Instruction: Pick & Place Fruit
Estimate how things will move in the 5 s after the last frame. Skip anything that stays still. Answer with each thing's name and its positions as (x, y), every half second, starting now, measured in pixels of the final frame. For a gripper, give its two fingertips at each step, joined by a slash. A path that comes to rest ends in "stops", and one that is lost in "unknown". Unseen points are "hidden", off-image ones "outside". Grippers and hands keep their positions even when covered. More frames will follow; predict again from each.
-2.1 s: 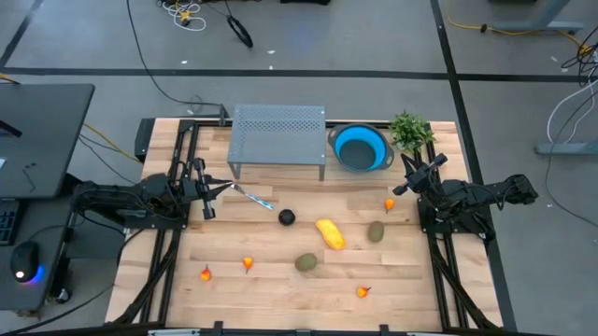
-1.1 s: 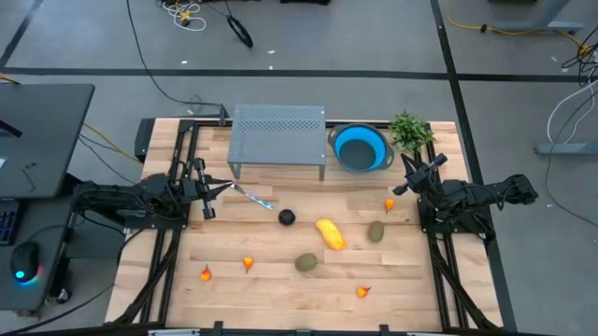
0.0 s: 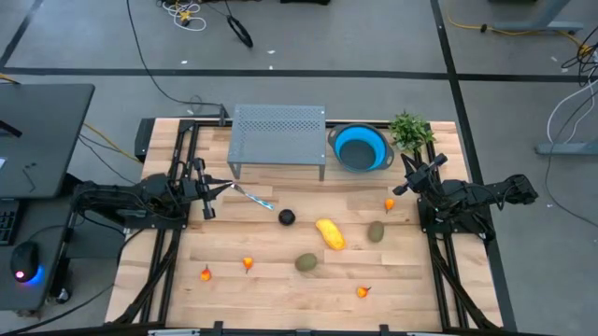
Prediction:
robot's left gripper: (233, 181)/(233, 183) (233, 181)/(233, 183) (232, 180)/(233, 182) (229, 177)/(230, 179) (230, 178)/(230, 179) (229, 175)/(229, 177) (225, 163)/(226, 165) (227, 165)/(227, 167) (245, 170)/(245, 171) (266, 179)/(269, 186) (286, 175)/(290, 184)
robot's right gripper: (401, 154)/(401, 154) (401, 154)/(401, 154) (401, 154)/(401, 154) (402, 154)/(402, 154) (402, 153)/(403, 153) (387, 166)/(387, 165) (386, 168)/(386, 167) (405, 147)/(406, 147) (417, 144)/(417, 144) (408, 150)/(408, 150) (392, 155)/(392, 155)

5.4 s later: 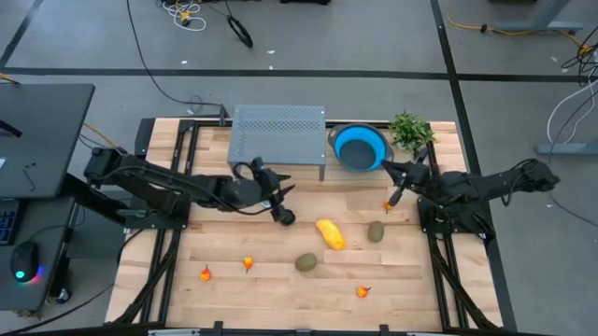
robot's left gripper: (290, 177)/(294, 186) (285, 181)/(289, 190) (276, 186)/(279, 194) (276, 187)/(279, 195) (276, 187)/(279, 196) (275, 188)/(279, 196) (275, 187)/(278, 195) (275, 187)/(278, 195) (275, 187)/(278, 196) (275, 191)/(278, 200) (273, 194)/(276, 203)
robot's right gripper: (378, 162)/(379, 162) (356, 167)/(358, 165) (350, 169)/(354, 163) (352, 168)/(357, 161) (353, 166)/(356, 163) (353, 164)/(354, 162) (353, 157)/(355, 155) (362, 170)/(365, 165) (351, 171)/(357, 160) (348, 171)/(354, 160) (347, 174)/(351, 165)

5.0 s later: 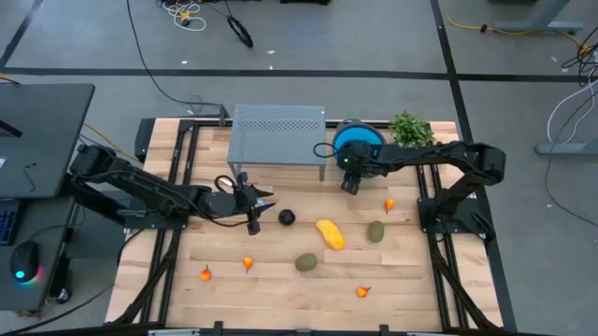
blue and grey collapsible bowl: (360, 147) (363, 147) (360, 133) (348, 120) (329, 122) (310, 125) (300, 129) stops
robot's right gripper: (347, 174)/(351, 165) (354, 172)/(354, 171) (357, 161)/(357, 160) (331, 145)/(331, 145) (307, 144)/(307, 144) (304, 154)/(304, 154) (304, 157)/(304, 154) (302, 160)/(302, 149) (302, 165)/(303, 149) (326, 178)/(331, 163) (347, 190)/(355, 177)

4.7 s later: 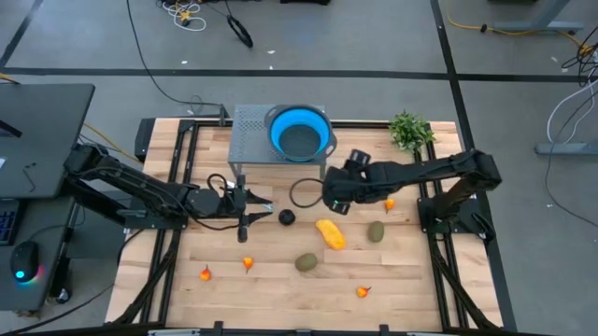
blue and grey collapsible bowl: (300, 133) (300, 133) (300, 133) (300, 133) (300, 133) (301, 133) (296, 127) (287, 121) (276, 120) (267, 123) (264, 126)
robot's left gripper: (272, 202)/(273, 212) (274, 184)/(276, 194) (277, 161)/(279, 171) (294, 153)/(298, 168) (294, 146)/(297, 163) (291, 143)/(295, 159) (289, 145)/(291, 153) (286, 145)/(286, 146) (275, 142)/(276, 143) (259, 143)/(259, 144) (257, 145)/(257, 146)
robot's right gripper: (338, 185)/(345, 171) (349, 191)/(357, 179) (346, 207)/(352, 194) (346, 219)/(351, 205) (347, 225)/(351, 211) stops

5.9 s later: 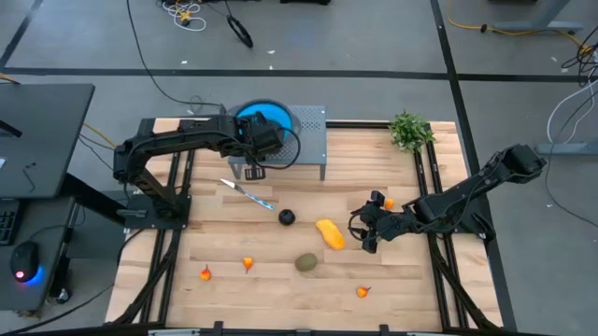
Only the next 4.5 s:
robot's left gripper: (260, 146)/(260, 150) (254, 146)/(256, 158) (259, 139)/(262, 153) (271, 164)/(273, 179) (287, 199)/(289, 214) (292, 210)/(294, 224) (289, 204)/(293, 219) (284, 203)/(290, 222) stops

